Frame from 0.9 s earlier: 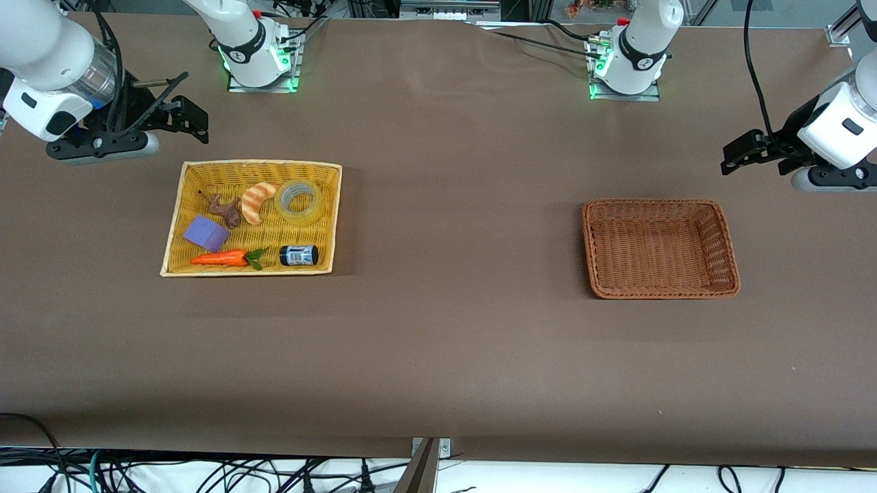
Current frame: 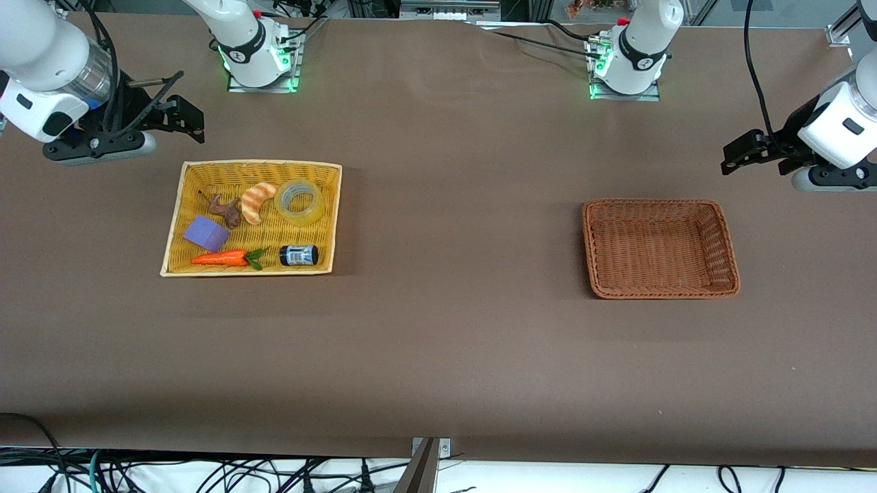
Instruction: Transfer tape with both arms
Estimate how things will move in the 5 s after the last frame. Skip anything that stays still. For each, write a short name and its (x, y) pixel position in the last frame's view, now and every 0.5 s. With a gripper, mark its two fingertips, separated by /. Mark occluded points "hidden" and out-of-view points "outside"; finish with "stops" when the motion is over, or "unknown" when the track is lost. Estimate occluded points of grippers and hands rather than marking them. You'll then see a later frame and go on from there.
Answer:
yellow tape roll: (299, 200) (299, 200) (299, 200) (299, 200) (299, 200) (299, 200) (299, 200) (299, 200) (304, 205) (335, 200) (451, 192)
robot's left gripper: (725, 169)/(777, 169) (725, 169)/(777, 169) (725, 169)/(777, 169) (725, 168)/(777, 169) (725, 168)/(777, 168) (725, 168)/(777, 168) (725, 168)/(777, 168) (713, 174)/(764, 175) (706, 176)/(757, 178) (706, 177)/(757, 179) (700, 179)/(750, 181)
robot's right gripper: (149, 147)/(201, 139) (150, 147)/(201, 139) (150, 146)/(201, 138) (150, 146)/(201, 138) (173, 163)/(221, 154) (240, 204)/(278, 196) (255, 205)/(289, 198) (268, 205)/(291, 201) (277, 206)/(285, 205) (299, 201)/(309, 200) (427, 188)/(435, 189)

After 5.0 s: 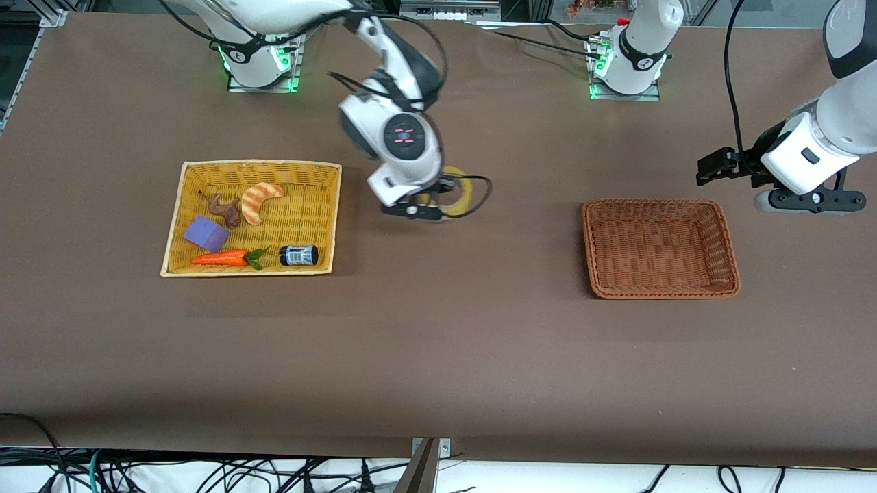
yellow tape roll: (449, 192) (468, 201) (487, 210) (489, 211) (489, 211) (495, 211) (546, 221) (607, 233) (642, 244) stops
robot's left gripper: (700, 179)/(750, 181) (698, 179)/(748, 181) (678, 177)/(728, 182) (601, 176)/(646, 188) (508, 199)/(541, 216) (491, 210)/(515, 223) (505, 213)/(512, 217) (628, 230)/(636, 234) (656, 253)/(664, 258) (649, 237)/(678, 258) (667, 202)/(712, 226)
robot's right gripper: (419, 189)/(427, 190) (470, 197)/(478, 199) (460, 204)/(483, 212) (338, 207)/(382, 212) (169, 179)/(220, 171) (139, 176)/(190, 165) stops

